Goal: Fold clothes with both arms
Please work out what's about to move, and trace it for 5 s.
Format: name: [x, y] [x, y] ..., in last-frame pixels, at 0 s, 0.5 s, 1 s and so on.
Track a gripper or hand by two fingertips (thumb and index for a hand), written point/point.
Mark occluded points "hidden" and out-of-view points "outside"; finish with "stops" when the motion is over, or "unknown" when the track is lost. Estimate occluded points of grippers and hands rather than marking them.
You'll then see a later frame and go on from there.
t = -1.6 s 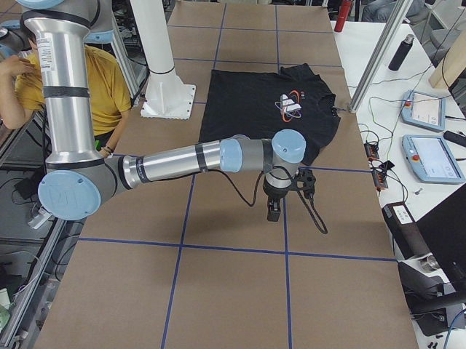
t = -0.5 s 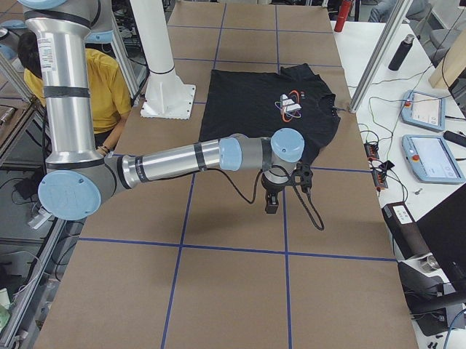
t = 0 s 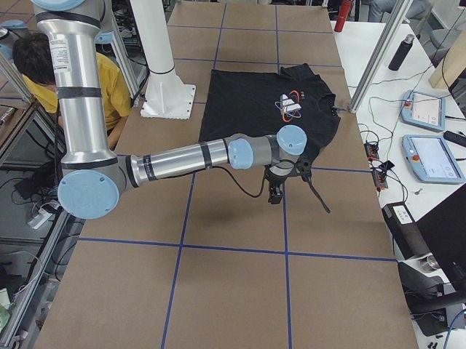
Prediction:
hand on the left: outside outside outside [87, 48]/[98, 53] [79, 61]/[90, 68] [74, 83]/[82, 90] [74, 120]/[76, 127] [74, 158]/[70, 164] [80, 159]/[76, 165] [87, 154]/[84, 162] [93, 151]/[91, 159]
robot's left gripper: outside outside outside outside outside outside outside outside outside outside [286, 4]/[282, 7]
robot's right gripper: [267, 179]/[271, 201] [302, 163]/[305, 182] [310, 157]/[309, 174] [310, 156]/[309, 171] [309, 158]/[308, 171] [309, 163]/[308, 164] [311, 147]/[311, 147] [304, 121]/[304, 121] [309, 117]/[309, 117] [308, 111]/[305, 118] [307, 97]/[301, 112]

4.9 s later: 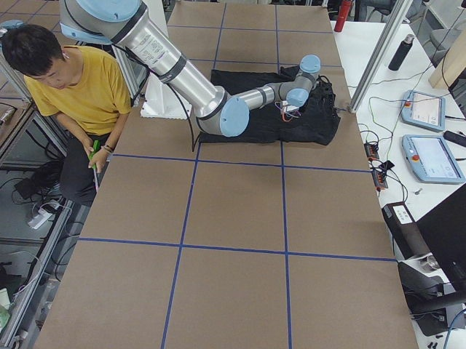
green-handled stick: [95, 165] [95, 169] [95, 174] [95, 178] [93, 181] [91, 184] [92, 182] stops
robot's left gripper: [286, 2]/[281, 5] [292, 28]/[288, 33] [302, 50]/[297, 54] [305, 58]/[301, 62] [306, 60]/[303, 64] [307, 62]/[304, 66] [307, 64]/[306, 66] [307, 63]/[307, 63] [306, 63]/[306, 63] [306, 79]/[306, 79] [304, 76]/[304, 79]
robot's right gripper: [308, 97]/[302, 112] [295, 98]/[289, 114] [287, 97]/[281, 114] [284, 98]/[278, 115] [281, 98]/[276, 115] stops

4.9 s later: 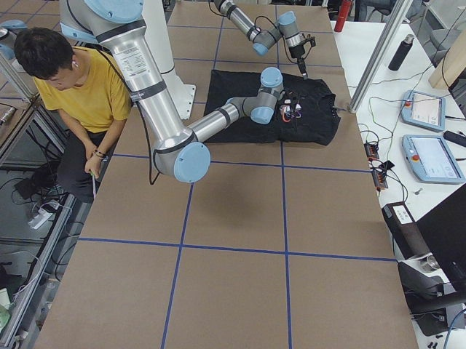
green-handled stick: [94, 182] [92, 177] [91, 173] [90, 169] [84, 166] [82, 162] [84, 155] [85, 154] [86, 156] stops
hand on the left: [95, 153]/[91, 161] [95, 150]/[91, 157] [95, 147]/[90, 152] [95, 143]/[90, 148] [86, 133]/[81, 140] [82, 125]/[77, 133] [87, 125]/[80, 130] [88, 126]/[81, 132] [87, 128]/[81, 135] stops
hand on the right: [86, 171]/[95, 177] [86, 171]/[93, 178] [86, 171]/[92, 179] [87, 171]/[90, 180] [78, 170]/[82, 179] [74, 169]/[77, 178] [79, 167]/[82, 177] outside outside outside outside
robot's left gripper: [305, 78]/[305, 80] [287, 61]/[286, 63] [267, 54]/[266, 54] [257, 60]/[258, 59] [255, 61]/[256, 59] [255, 61]/[256, 59] [254, 61]/[255, 60] [238, 65]/[243, 64] [232, 65]/[237, 66] stops
robot's right gripper: [281, 102]/[275, 118] [269, 104]/[260, 118] [230, 121]/[220, 133] [210, 133]/[200, 143] [206, 134]/[197, 143] [205, 136]/[199, 142] [202, 139]/[202, 139] [201, 138]/[201, 138] [201, 139]/[198, 142] stops

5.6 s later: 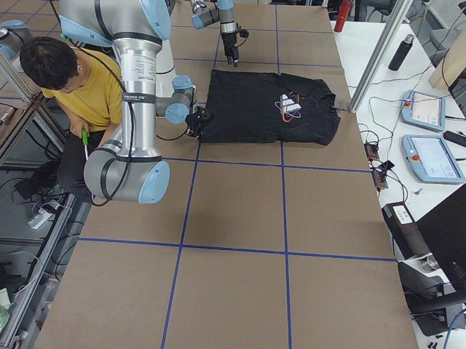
black T-shirt: [269, 108] [269, 108] [269, 108] [269, 108] [269, 108] [269, 108] [269, 108] [264, 107] [259, 105] [269, 106] [278, 107]
robot's left gripper: [230, 65]/[235, 67] [222, 65]/[228, 70] [214, 60]/[219, 66] [210, 64]/[216, 69] [210, 67]/[215, 71] [210, 68]/[214, 72] [211, 70]/[213, 72] [212, 66]/[212, 66] [208, 51]/[208, 52] [223, 43]/[223, 43] [250, 45]/[250, 45]
robot's right gripper: [200, 140]/[200, 140] [200, 137]/[200, 137] [200, 137]/[200, 137] [200, 138]/[200, 138] [200, 138]/[199, 138] [199, 138]/[199, 138] [200, 138]/[199, 138] [200, 136]/[199, 136] [193, 125]/[193, 125] [208, 115]/[208, 115] [245, 110]/[244, 110]

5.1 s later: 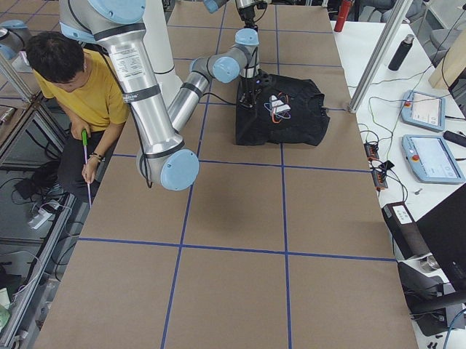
black T-shirt: [280, 107] [283, 107] [286, 107] [290, 108] stops
green-handled stick: [87, 164] [87, 164] [87, 165] [87, 165] [87, 165] [87, 164] [87, 164] [87, 164] [85, 170] [82, 176] [83, 173]
robot's left gripper: [254, 45]/[254, 45] [276, 46]/[276, 46] [290, 54]/[290, 54] [299, 63]/[299, 63] [306, 67]/[306, 67] [306, 68]/[307, 68] [304, 66]/[310, 68] stops
robot's right gripper: [251, 110]/[251, 110] [284, 113]/[284, 113] [301, 125]/[301, 125] [306, 139]/[306, 139] [305, 142]/[305, 142] [308, 143]/[308, 143] [311, 137]/[308, 141] [294, 135]/[287, 141] [265, 130]/[258, 138] stops

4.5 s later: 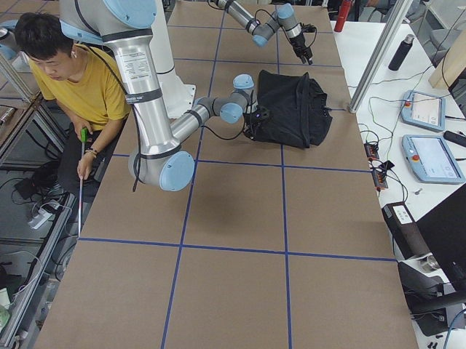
black T-shirt: [291, 109] [291, 109] [291, 109] [291, 109] [271, 114] [244, 122] [231, 125] stops
green-handled stick: [82, 176] [84, 173] [86, 171] [84, 167] [83, 165] [81, 163] [81, 162] [82, 160] [83, 159] stops
hand on the left: [91, 132]/[81, 139] [91, 133]/[81, 141] [91, 134]/[82, 142] [85, 136]/[79, 145] [80, 137]/[74, 146] [76, 136]/[70, 146] [75, 136]/[69, 146] [75, 135]/[70, 145] [78, 134]/[72, 144] stops
robot's left gripper: [304, 63]/[310, 64] [304, 63]/[310, 65] [304, 63]/[310, 65] [305, 63]/[310, 64] [305, 62]/[311, 62] [293, 58]/[298, 58] [267, 67]/[273, 68] [251, 77]/[255, 80] [248, 81]/[251, 83] stops
robot's right gripper: [261, 133]/[254, 140] [263, 133]/[256, 140] [261, 136]/[258, 140] [259, 136]/[259, 136] [231, 133]/[231, 133] [185, 122]/[185, 122] [176, 121]/[175, 122] stops

